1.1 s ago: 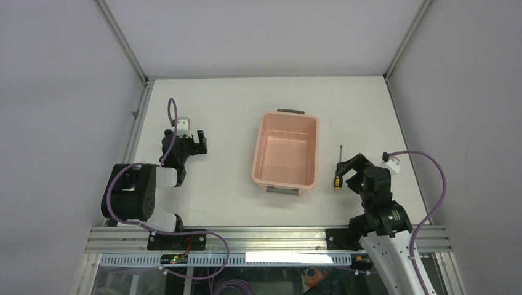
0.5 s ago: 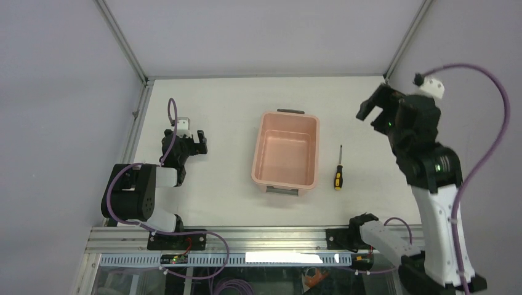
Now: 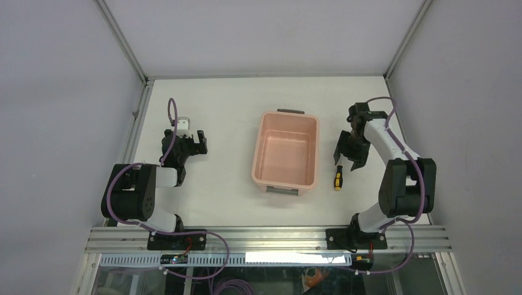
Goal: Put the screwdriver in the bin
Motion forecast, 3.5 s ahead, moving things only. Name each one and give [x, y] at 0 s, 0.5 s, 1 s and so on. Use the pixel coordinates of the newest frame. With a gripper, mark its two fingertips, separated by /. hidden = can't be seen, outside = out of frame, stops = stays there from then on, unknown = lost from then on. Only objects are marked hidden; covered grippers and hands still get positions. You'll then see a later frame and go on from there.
black and yellow screwdriver: [339, 168] [341, 167] [345, 143] [289, 147] [282, 162] stops
right gripper: [335, 164]/[352, 170] [337, 169]/[345, 172] [339, 148]/[346, 150] [286, 154]/[294, 154] [278, 170]/[287, 170] [270, 160]/[296, 160] [324, 141]/[337, 144] [329, 168]/[341, 173]

